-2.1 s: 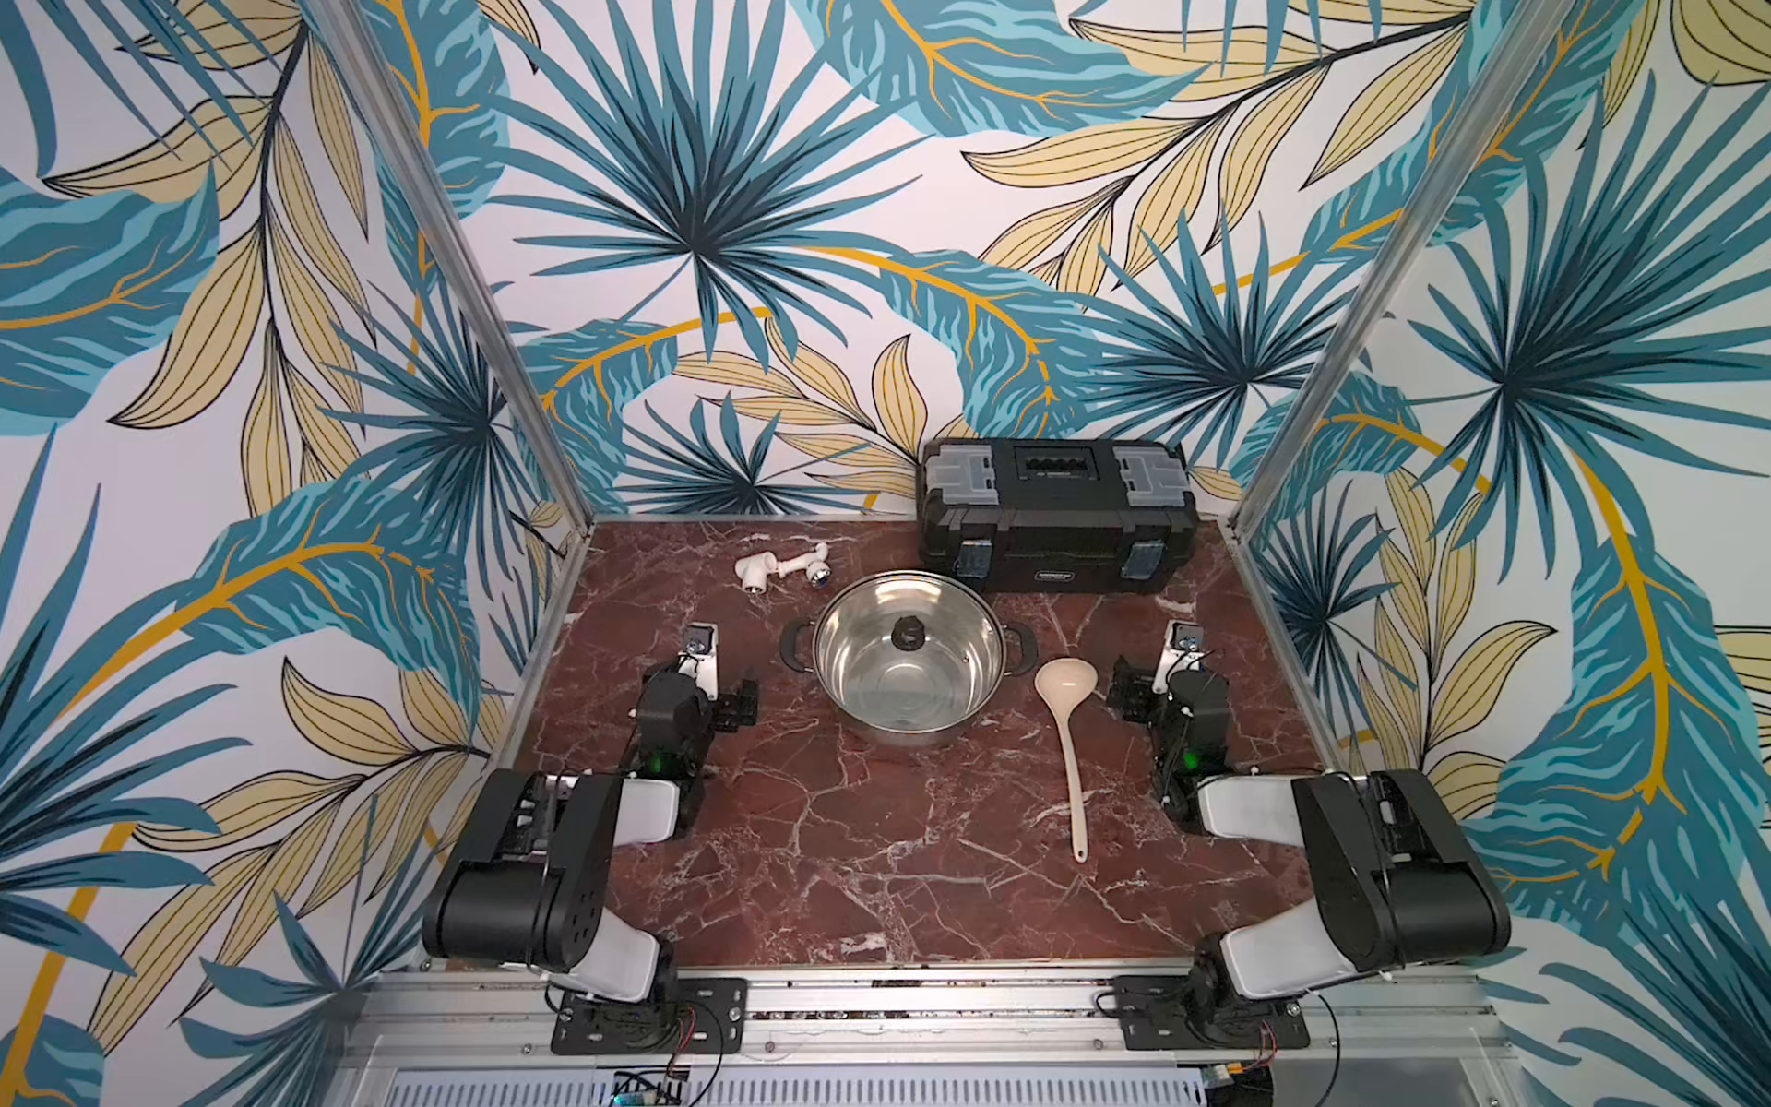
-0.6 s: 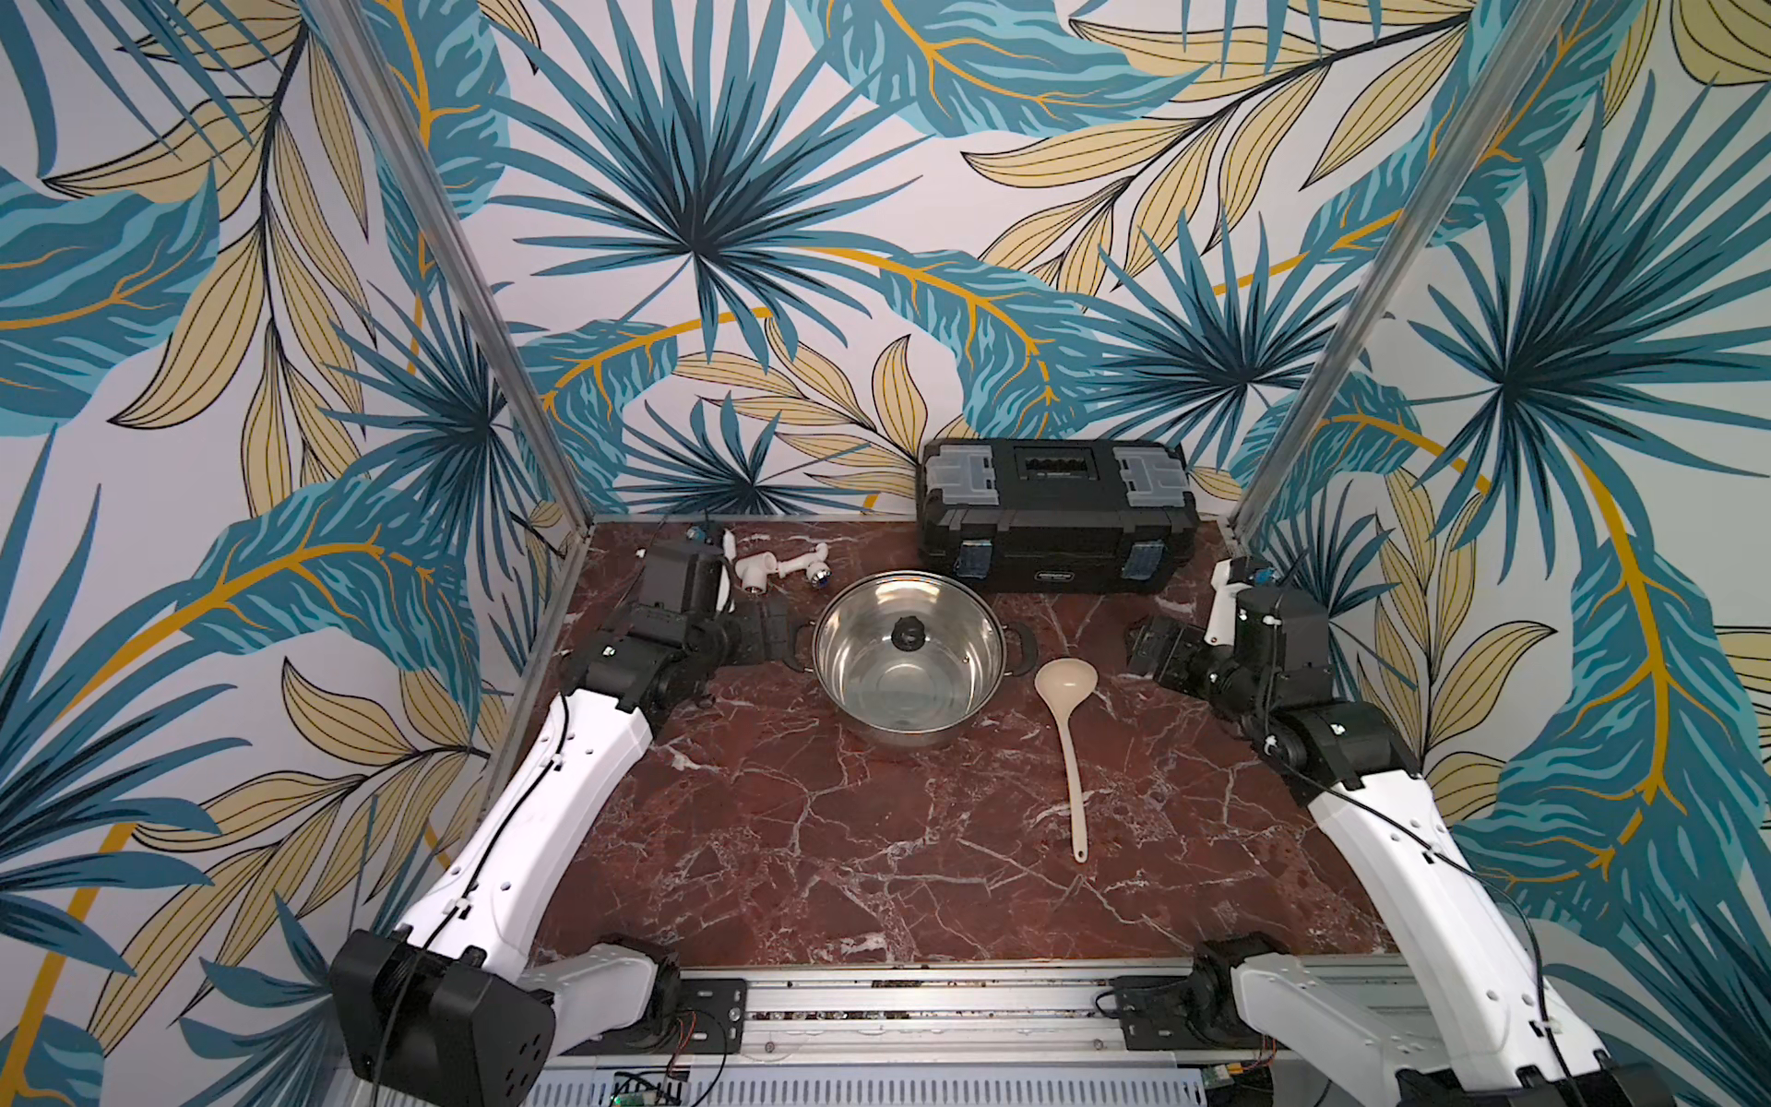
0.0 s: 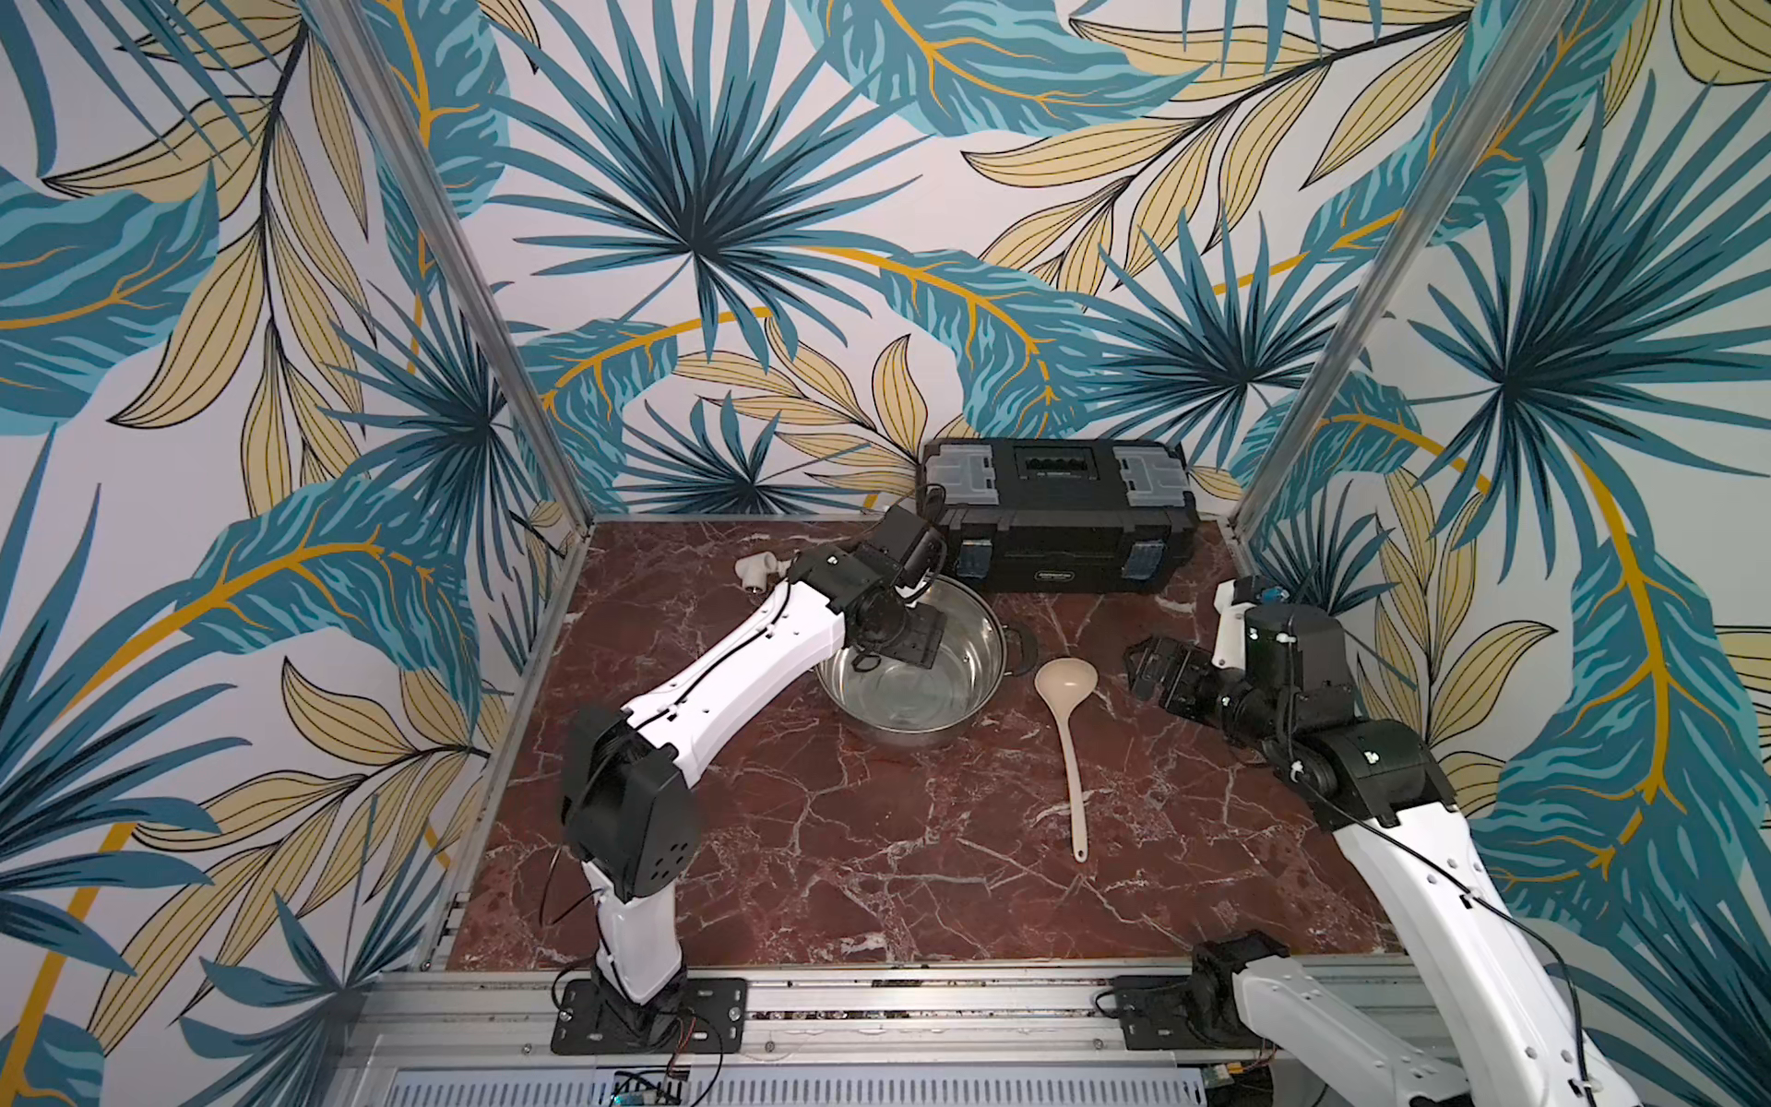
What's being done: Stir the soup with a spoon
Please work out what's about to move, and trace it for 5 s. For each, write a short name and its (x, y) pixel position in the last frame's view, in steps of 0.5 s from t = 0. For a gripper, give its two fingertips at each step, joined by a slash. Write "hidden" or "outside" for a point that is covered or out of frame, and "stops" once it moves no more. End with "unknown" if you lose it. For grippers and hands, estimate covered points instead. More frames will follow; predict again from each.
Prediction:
glass pot lid with black knob: (908, 648) (908, 648) (908, 648) (906, 633) (898, 580) (705, 640) (656, 673) stops
robot's left gripper: (878, 630)/(930, 646) (886, 627)/(926, 640) (895, 638)/(928, 649) (899, 638)/(925, 646) (882, 583)/(908, 591) (667, 603)/(691, 598) (658, 653)/(680, 646) (651, 667)/(702, 648) (638, 659)/(711, 635) (711, 709)/(762, 694) (726, 725)/(773, 713)
robot's right gripper: (1127, 651)/(1198, 677) (1130, 658)/(1202, 684) (1130, 660)/(1201, 687) (1128, 666)/(1199, 694) (1127, 667)/(1198, 694) (1121, 668)/(1191, 695) (1120, 672)/(1190, 699) (1116, 680)/(1187, 706) (1070, 724)/(1132, 742) (1052, 753)/(1094, 764) (1056, 769)/(1089, 776)

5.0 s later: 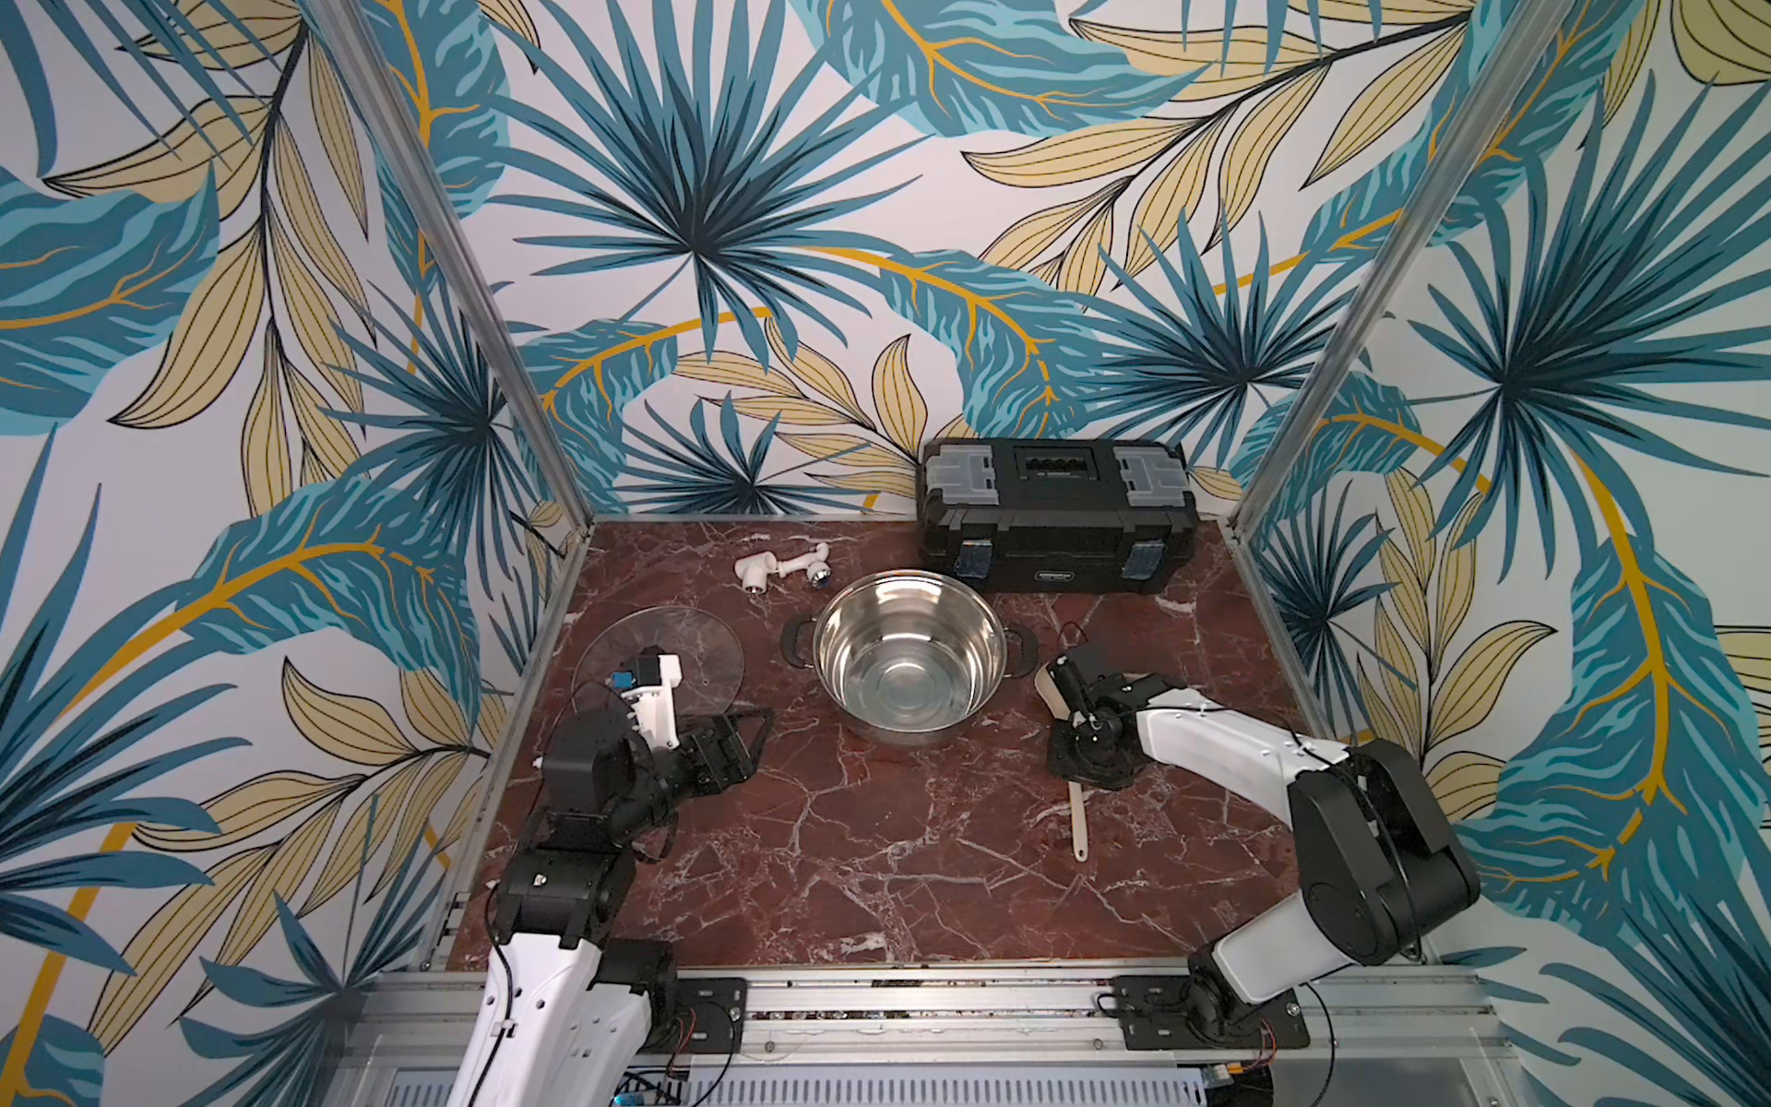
beige long-handled spoon: (1068, 747) (1073, 746) (1091, 741) (1097, 670) (1048, 612) (988, 615) (968, 625) (960, 632) (965, 634) (939, 645) (885, 663)
robot's left gripper: (726, 725)/(773, 713) (728, 721)/(775, 710) (735, 716)/(781, 707) (807, 700)/(850, 715) (888, 667)/(934, 722) (919, 674)/(957, 729) (930, 674)/(957, 713) (936, 677)/(955, 701) (933, 676)/(940, 686) (930, 676)/(936, 683) (861, 670)/(867, 676)
robot's right gripper: (1056, 768)/(1088, 775) (1059, 766)/(1085, 772) (1079, 765)/(1084, 766) (1098, 696)/(1103, 698) (1020, 628)/(1024, 631) (971, 622)/(974, 626) (953, 629)/(956, 632) (946, 635)/(949, 638) (950, 638)/(953, 641) (945, 620)/(976, 645) (1021, 557)/(1082, 582)

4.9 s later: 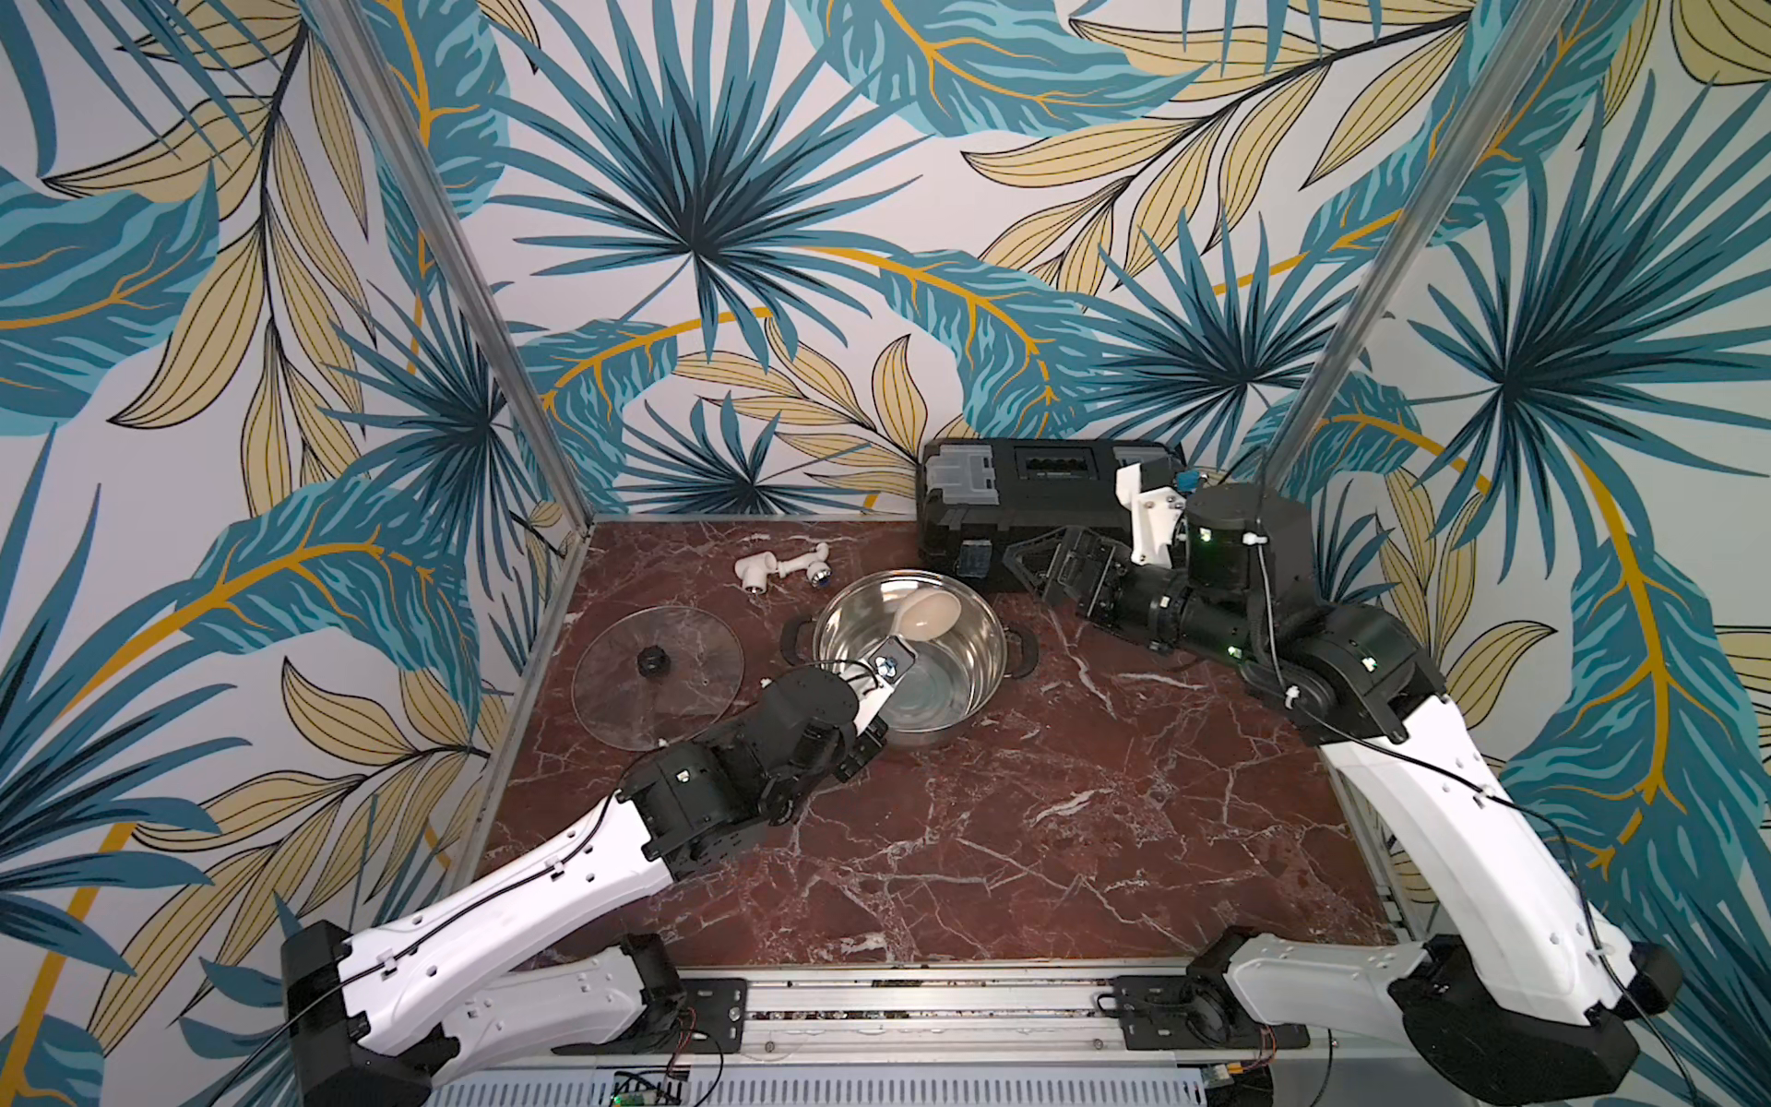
beige long-handled spoon: (891, 664) (844, 653) (852, 642) (888, 653) (910, 670) (850, 686) (844, 648) (924, 656) (883, 695) (841, 656) (910, 650)
robot's left gripper: (866, 679)/(872, 685) (843, 660)/(849, 665) (860, 630)/(866, 634) (879, 638)/(886, 642) (893, 655)/(899, 660) (841, 671)/(847, 675) (851, 637)/(857, 642) (909, 644)/(915, 649) (876, 681)/(882, 686) (848, 641)/(855, 646) (899, 641)/(905, 646)
robot's right gripper: (1008, 554)/(1066, 582) (1079, 642)/(1161, 634) (1019, 702)/(1091, 690) (1004, 710)/(1074, 693) (1009, 706)/(1081, 689) (1008, 705)/(1080, 689) (1009, 704)/(1080, 688) (1011, 702)/(1083, 687) (999, 702)/(1070, 686) stops

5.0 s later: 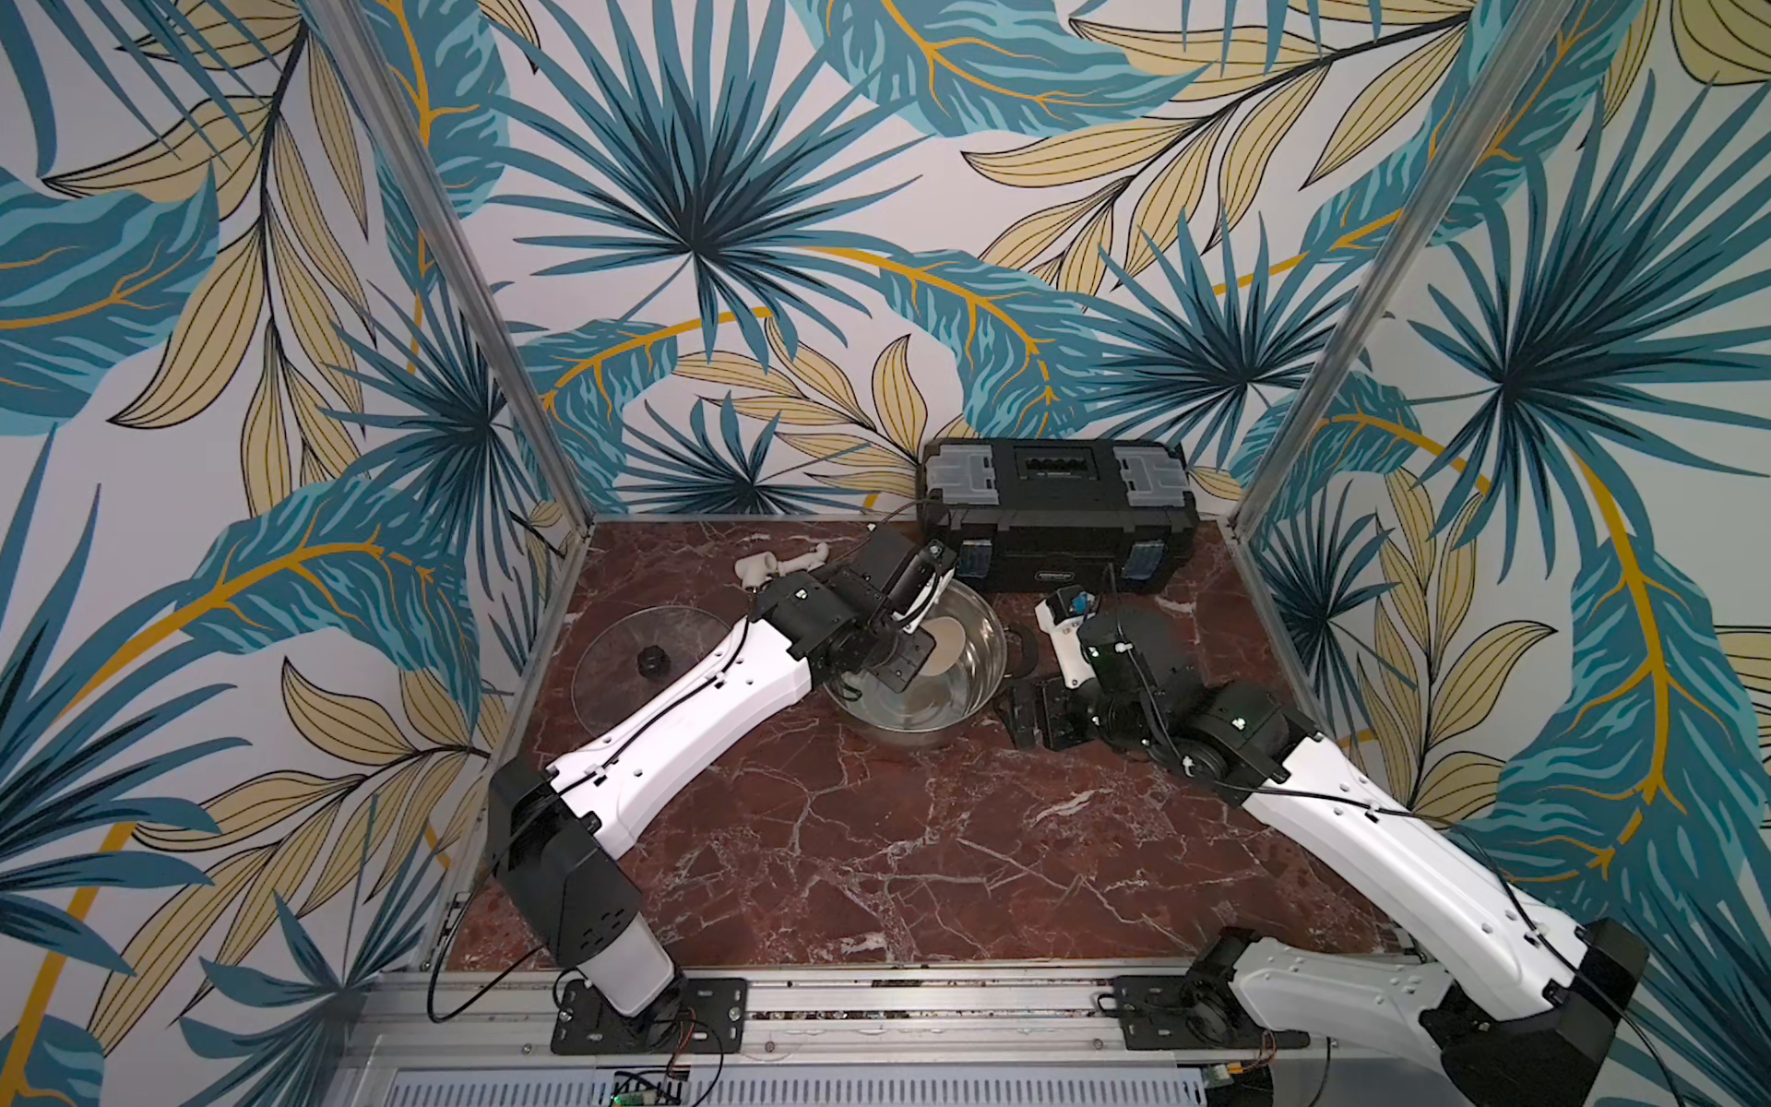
beige long-handled spoon: (910, 650) (921, 675) (862, 677) (872, 645) (916, 674) (862, 680) (874, 658) (913, 667) (863, 676) (884, 659) (909, 675)
robot's left gripper: (899, 641)/(905, 646) (904, 660)/(909, 664) (848, 667)/(854, 672) (871, 636)/(877, 640) (910, 658)/(916, 662) (851, 676)/(858, 681) (879, 635)/(885, 640) (915, 661)/(921, 666) (852, 663)/(858, 667) (890, 640)/(896, 645) (908, 672)/(914, 677)

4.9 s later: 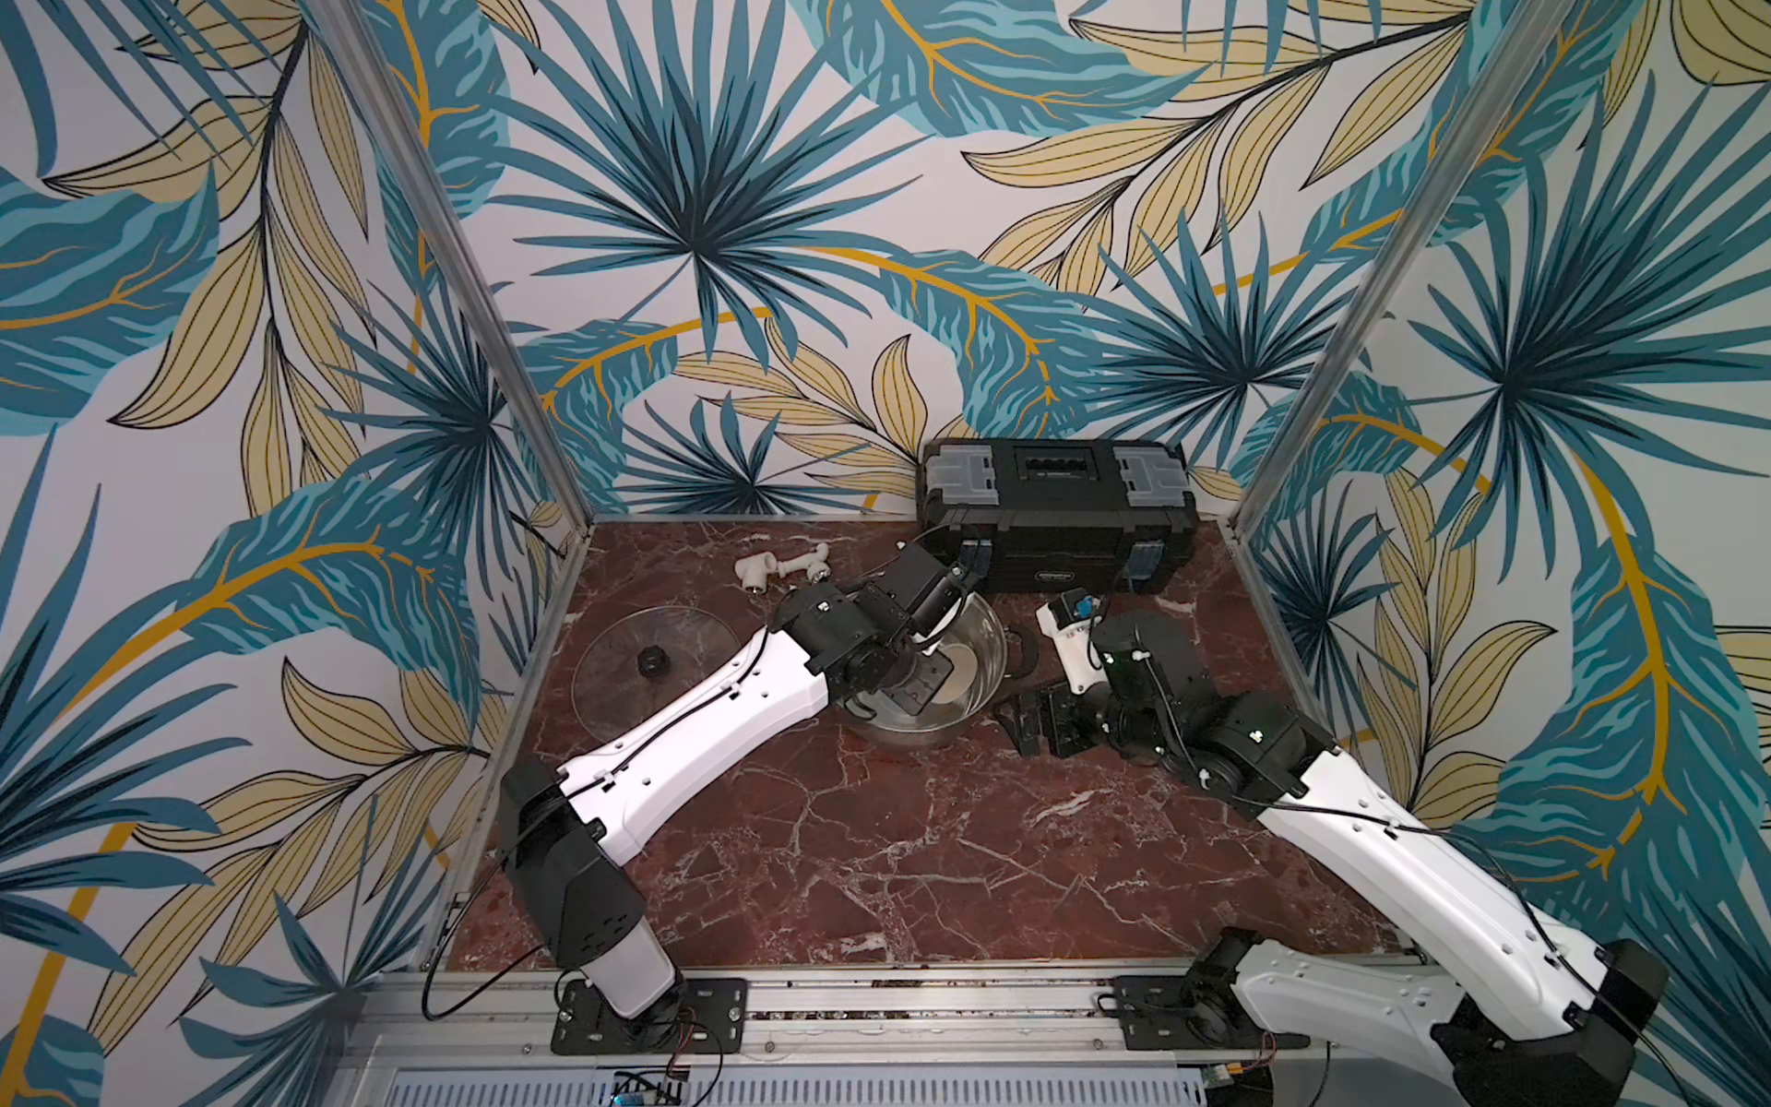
beige long-handled spoon: (921, 673) (858, 684) (894, 657) (926, 672) (891, 680) (899, 659) (900, 679) (871, 684) (886, 670) (899, 674) (866, 675)
robot's left gripper: (914, 665)/(920, 670) (862, 673)/(868, 678) (895, 638)/(901, 643) (920, 665)/(927, 670) (856, 673)/(862, 678) (879, 632)/(886, 637) (916, 668)/(922, 673) (844, 674)/(850, 679) (876, 646)/(882, 652) (909, 668)/(914, 673) (843, 655)/(849, 660)

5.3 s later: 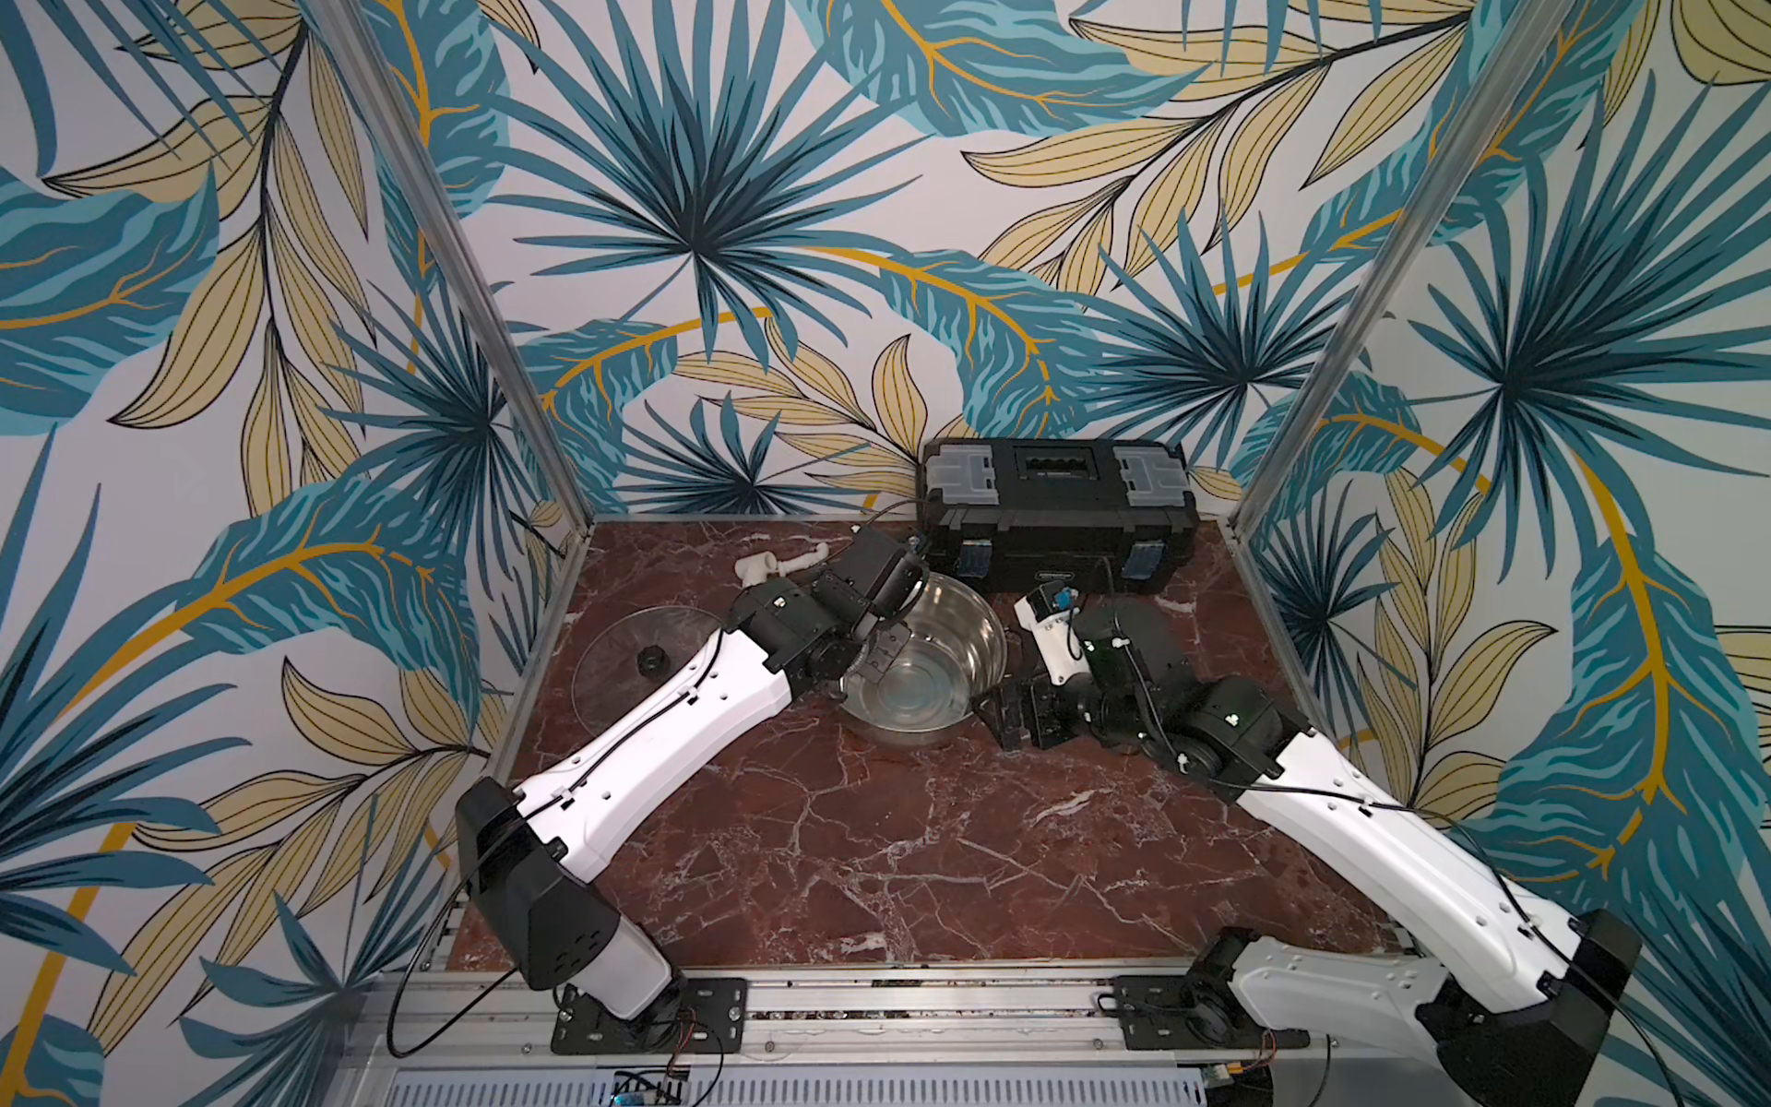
beige long-handled spoon: (861, 650) (895, 672) (872, 695) (890, 668) (910, 661) (888, 666) (866, 653) (915, 652) (877, 666) (860, 669) (905, 650)
robot's left gripper: (864, 620)/(870, 625) (923, 643)/(929, 648) (870, 681)/(876, 686) (863, 650)/(869, 655) (915, 646)/(921, 651) (883, 654)/(889, 659) (858, 635)/(864, 640) (918, 640)/(924, 645) (886, 682)/(893, 687) (842, 659)/(848, 664) (916, 643)/(921, 648)

